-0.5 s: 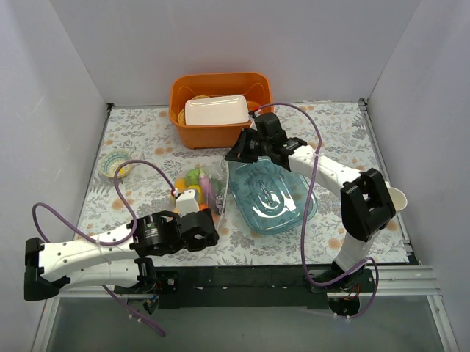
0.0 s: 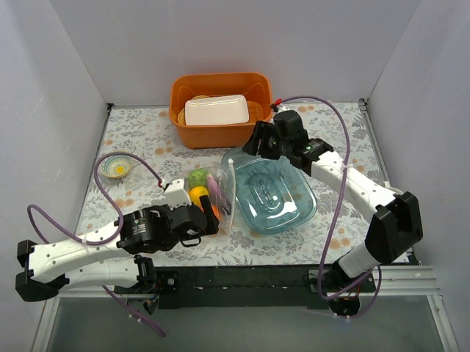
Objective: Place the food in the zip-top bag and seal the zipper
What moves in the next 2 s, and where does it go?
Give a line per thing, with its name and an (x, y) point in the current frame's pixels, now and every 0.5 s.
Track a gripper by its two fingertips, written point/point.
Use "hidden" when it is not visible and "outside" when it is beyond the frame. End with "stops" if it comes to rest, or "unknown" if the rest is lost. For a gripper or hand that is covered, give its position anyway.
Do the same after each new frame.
robot's left gripper: (189, 226)/(218, 220) (186, 189)/(213, 180) (156, 162)/(180, 149) (154, 174)/(177, 161) (151, 168)/(175, 155)
robot's right gripper: (244, 148)/(257, 151) (275, 165)/(290, 168) (302, 172)/(318, 176) (313, 181)/(328, 184) (317, 184)/(334, 188)

